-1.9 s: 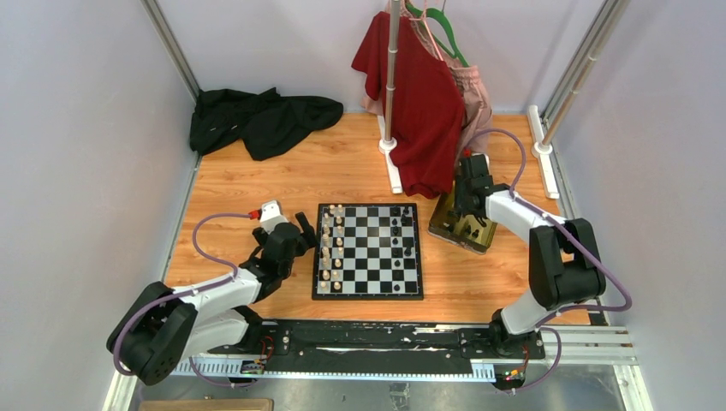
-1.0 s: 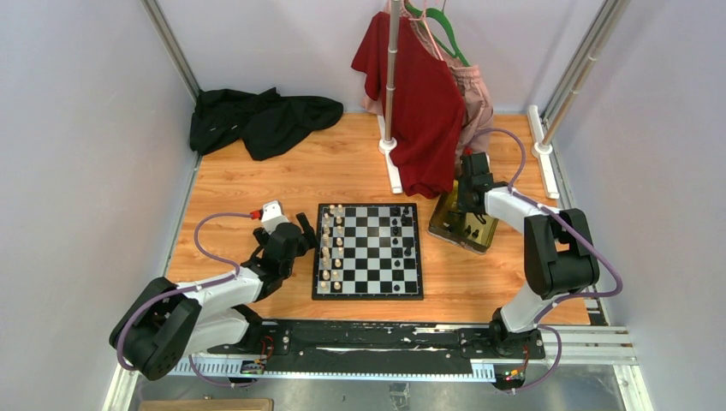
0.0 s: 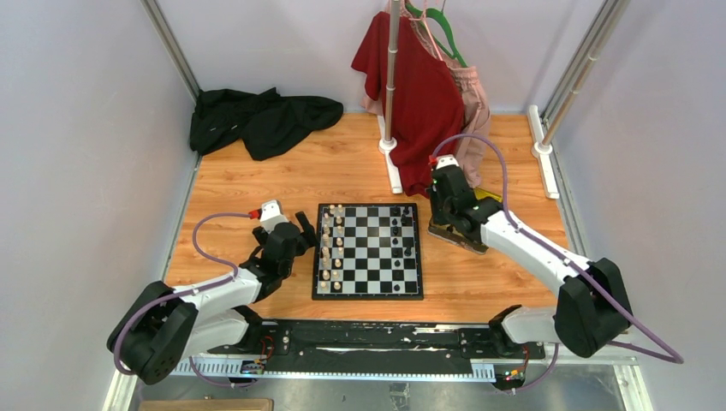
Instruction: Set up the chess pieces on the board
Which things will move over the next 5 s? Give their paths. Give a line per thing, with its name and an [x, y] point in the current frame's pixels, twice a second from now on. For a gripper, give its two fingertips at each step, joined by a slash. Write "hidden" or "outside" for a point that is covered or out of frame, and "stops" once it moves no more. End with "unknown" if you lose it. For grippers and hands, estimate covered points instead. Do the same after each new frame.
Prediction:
robot's right gripper: [437, 212]/[439, 212] [416, 227]/[417, 227] [409, 228]/[410, 227] [406, 228]/[407, 227] [405, 229]/[408, 228] [402, 227]/[409, 224] [398, 215]/[405, 213] [402, 215]/[408, 212] stops

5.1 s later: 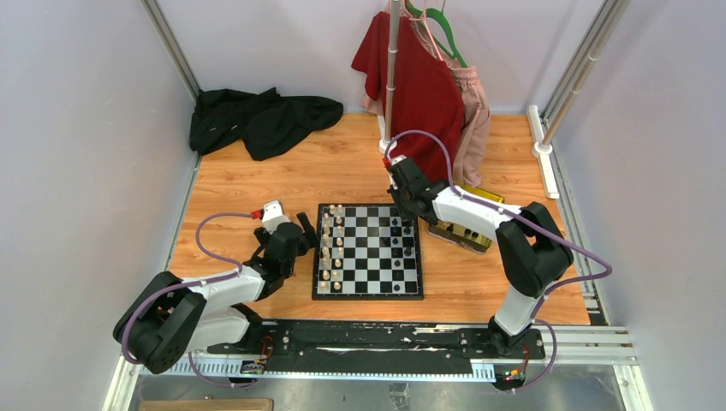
robot's right gripper: [405, 212]/[406, 212] [406, 213]/[406, 212] [407, 214]/[407, 214] [406, 214]/[407, 214] [404, 217]/[410, 214] [415, 200]/[422, 197] [466, 217]/[474, 216] [465, 224]/[473, 224] [466, 224]/[471, 225] [469, 224]/[469, 224] [469, 214]/[470, 214]

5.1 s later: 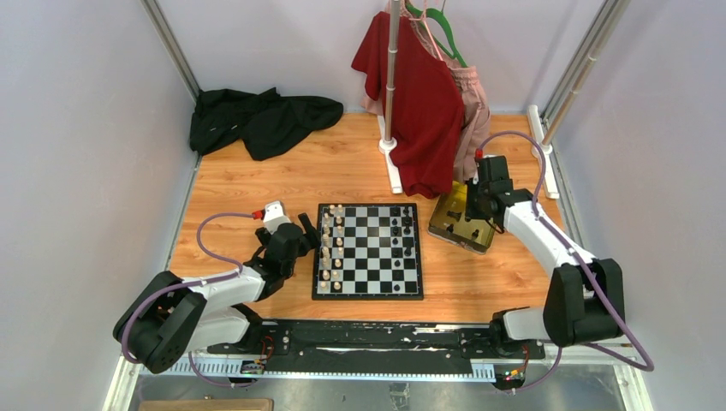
black chess piece: [468, 218] hidden hidden hidden hidden hidden hidden hidden hidden [410, 274] [410, 274]
robot's left gripper: [286, 238]/[314, 228] [285, 238]/[313, 229] [285, 239]/[314, 230] [286, 239]/[314, 230] [286, 241]/[314, 231] [286, 240]/[315, 230] [286, 240]/[314, 230] [286, 240]/[314, 230] [281, 235]/[309, 224] [272, 229]/[298, 215] [281, 229]/[300, 212]
robot's right gripper: [469, 212]/[469, 212] [449, 219]/[450, 218] [420, 255]/[421, 255] [408, 270]/[408, 269] [407, 270]/[407, 270] [408, 269]/[409, 269] [408, 268]/[409, 268] [405, 270]/[411, 267] [404, 265]/[411, 261] [422, 235]/[432, 232] [465, 214]/[474, 215]

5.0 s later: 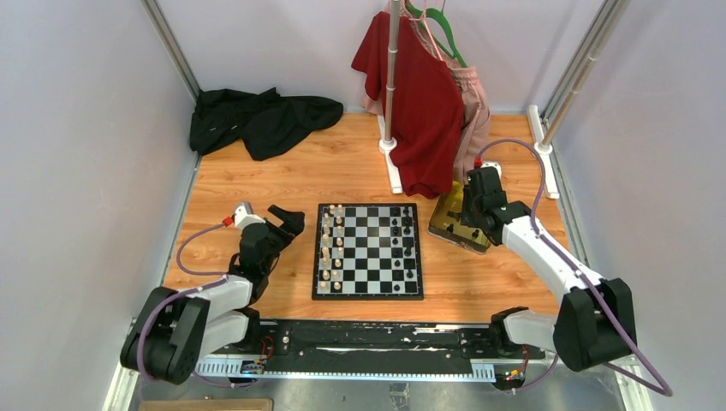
robot's right gripper: [466, 217]/[476, 218] [471, 228]/[479, 229] [472, 229]/[480, 231] [475, 231]/[476, 231] [467, 221]/[469, 221] [434, 252]/[436, 252] [423, 282]/[424, 281] [411, 286]/[413, 285] stops

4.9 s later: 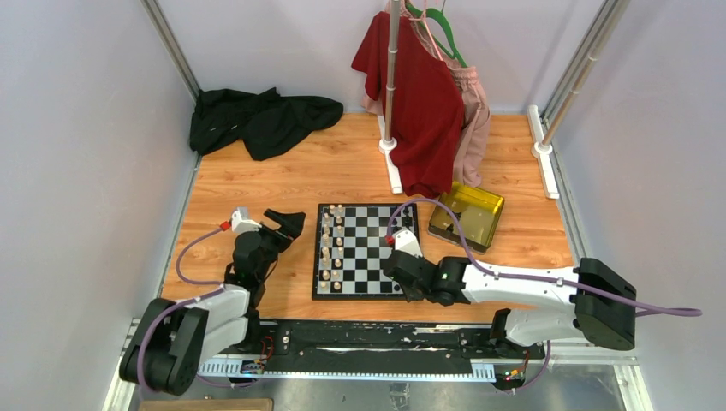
robot's left gripper: [287, 228]/[303, 213] [280, 217]/[296, 202] [286, 185]/[307, 167] [295, 178]/[314, 159] [298, 182]/[318, 163] [300, 181]/[320, 163] [302, 177]/[323, 159] [304, 178]/[325, 161] stops
robot's right gripper: [406, 287]/[414, 283] [409, 258]/[418, 254] [439, 197]/[448, 195] [446, 189]/[454, 188] [448, 221]/[457, 220] [447, 225]/[457, 224] [444, 223]/[454, 223] [447, 225]/[453, 225] [451, 224]/[453, 224] [453, 211]/[454, 211] [436, 218]/[438, 217]

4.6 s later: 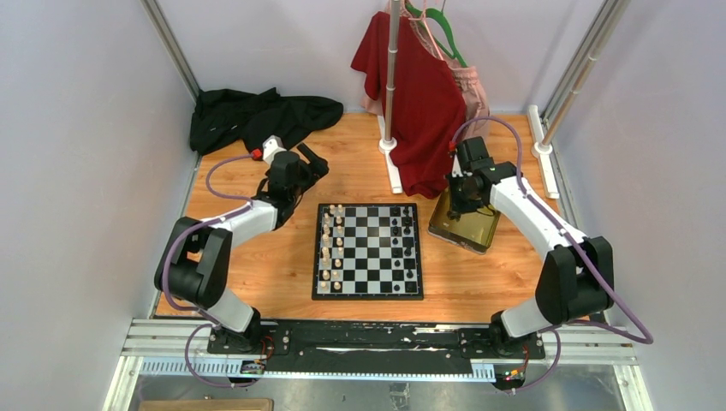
black chess piece: [453, 216] hidden hidden hidden hidden hidden [410, 263] stops
robot's right gripper: [451, 213]/[453, 213] [430, 221]/[432, 220] [414, 239]/[415, 239] [416, 257]/[417, 256] [415, 260]/[416, 260] [411, 259]/[413, 258] [410, 260]/[411, 260] [409, 261]/[410, 260] [405, 260]/[412, 256] [407, 228]/[414, 223] [437, 209]/[445, 205]

